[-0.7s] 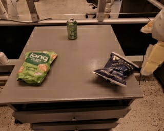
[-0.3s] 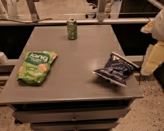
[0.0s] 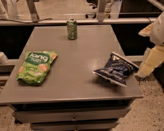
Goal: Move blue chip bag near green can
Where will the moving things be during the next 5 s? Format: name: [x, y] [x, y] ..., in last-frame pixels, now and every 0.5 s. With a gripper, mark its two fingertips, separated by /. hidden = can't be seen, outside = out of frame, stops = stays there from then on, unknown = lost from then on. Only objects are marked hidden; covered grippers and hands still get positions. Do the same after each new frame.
blue chip bag: [117, 70] [117, 70] [116, 70] [116, 70] [114, 70] [109, 63] [107, 54] [105, 46] [100, 37] [94, 31] [90, 31]
robot gripper: [140, 75]/[139, 34] [130, 80]/[132, 43] [120, 83]/[124, 51] [114, 83]/[119, 58] [112, 79]/[117, 61] [109, 70]/[113, 54] [107, 60]/[111, 45] [105, 51]/[110, 37] [100, 43]/[105, 29] [95, 36]/[99, 23] [91, 36]/[94, 23]

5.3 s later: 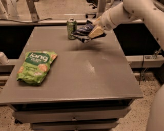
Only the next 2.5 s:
blue chip bag: [88, 32] [86, 33] [85, 33] [85, 34] [84, 40] [83, 40]
robot gripper: [89, 37]/[92, 24] [87, 37]/[90, 25] [86, 37]/[89, 25] [86, 38]/[90, 22] [87, 42]/[92, 17] [91, 41]/[96, 14]

